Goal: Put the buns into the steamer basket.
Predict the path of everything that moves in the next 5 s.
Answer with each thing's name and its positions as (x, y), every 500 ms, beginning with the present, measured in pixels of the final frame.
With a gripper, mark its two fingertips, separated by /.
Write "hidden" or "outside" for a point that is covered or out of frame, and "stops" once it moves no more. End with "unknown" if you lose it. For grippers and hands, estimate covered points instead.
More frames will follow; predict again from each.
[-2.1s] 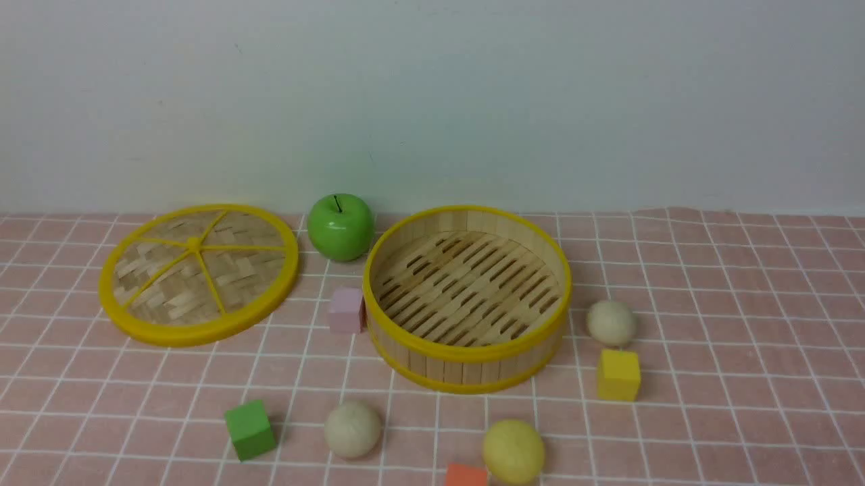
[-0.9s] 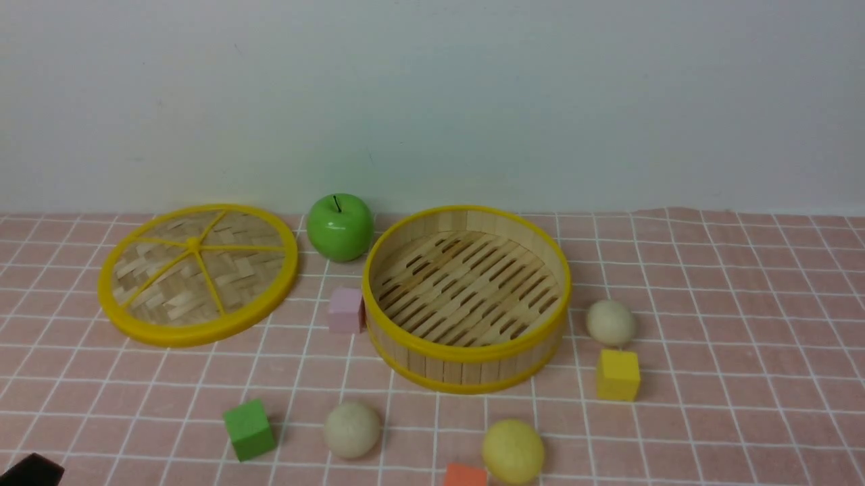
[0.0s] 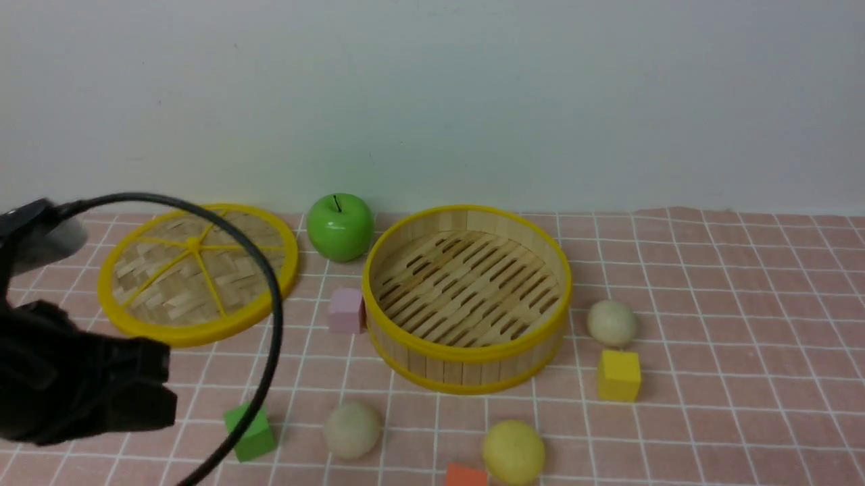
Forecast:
white bun: (353, 429) (353, 429) (355, 427) (355, 425) (358, 360) (415, 278) (415, 293) stops
robot's left gripper: (157, 416)/(158, 416) (317, 412)/(324, 413) (342, 414)/(372, 417) (344, 409)/(371, 415) (355, 349)/(356, 349) (415, 263)/(415, 263) (400, 276)/(415, 283) (386, 224)/(417, 229) (398, 240)/(398, 240) (226, 364)/(226, 364) (177, 435)/(177, 435)

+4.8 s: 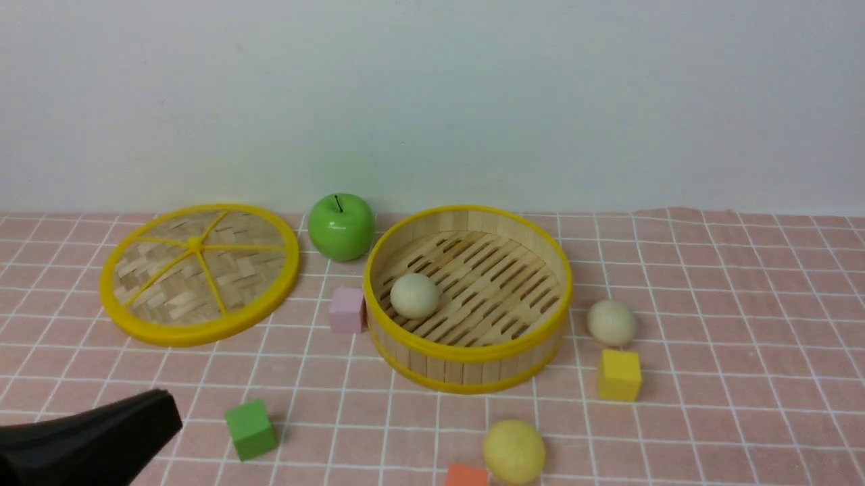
yellow bun: (514, 451) (514, 451) (514, 451) (514, 451) (514, 452) (522, 450) (518, 407) (485, 308) stops
robot's left gripper: (168, 408)/(168, 408) (182, 449)/(182, 449) stops
robot's right gripper: outside outside outside (592, 459)/(596, 456) (495, 440)/(528, 420) (492, 448)/(515, 433) (512, 373)/(515, 371) (479, 300)/(484, 297) (476, 257)/(522, 233) (596, 300)/(628, 293) (593, 311)/(622, 306)

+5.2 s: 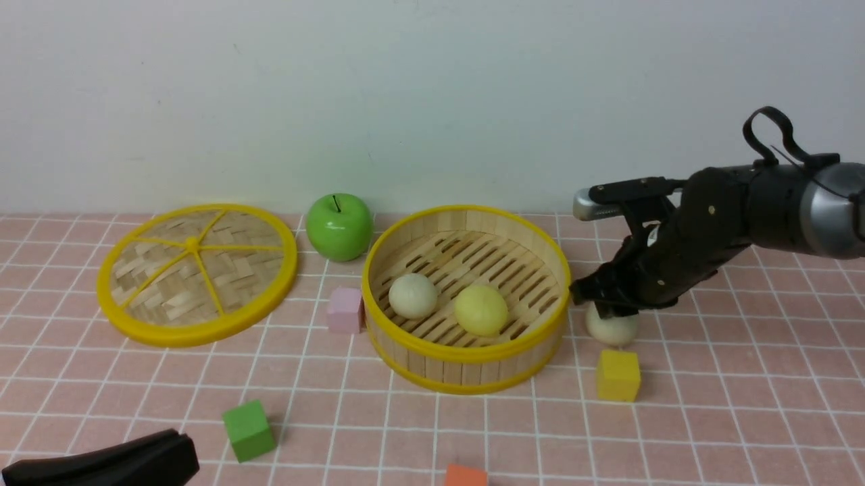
white bun: (612, 321) (570, 271) (482, 242) (472, 258) stops
robot's left gripper: (178, 447)/(188, 453) (177, 447)/(189, 454) (177, 446)/(189, 454) (176, 446)/(190, 454) (176, 446)/(190, 455) (175, 445)/(191, 455) (175, 445)/(192, 456) (180, 451)/(198, 462) (181, 452)/(200, 463) (165, 412)/(184, 422) (11, 436)/(11, 436)
robot's right gripper: (599, 310)/(617, 306) (599, 219)/(602, 219) (471, 250)/(482, 246) (485, 201)/(532, 182) (727, 343)/(741, 338) (817, 385)/(823, 382) outside outside stops

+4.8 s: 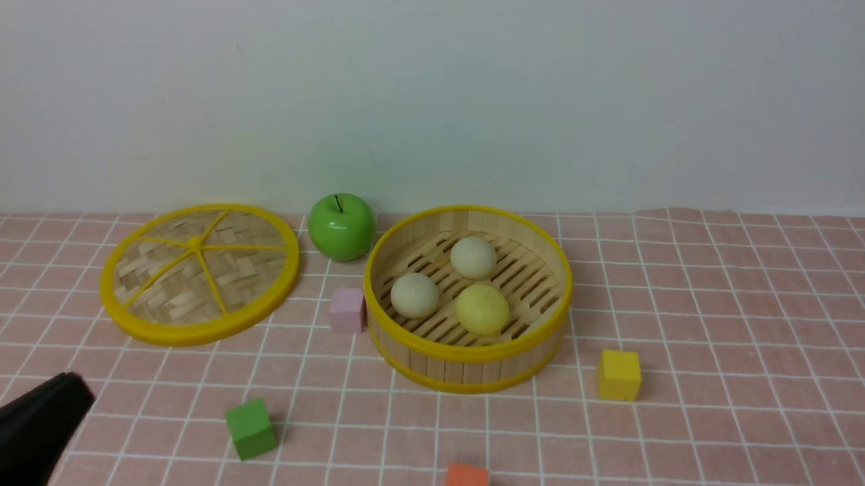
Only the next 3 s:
robot's left gripper: (84, 386)/(85, 386) outside outside stops

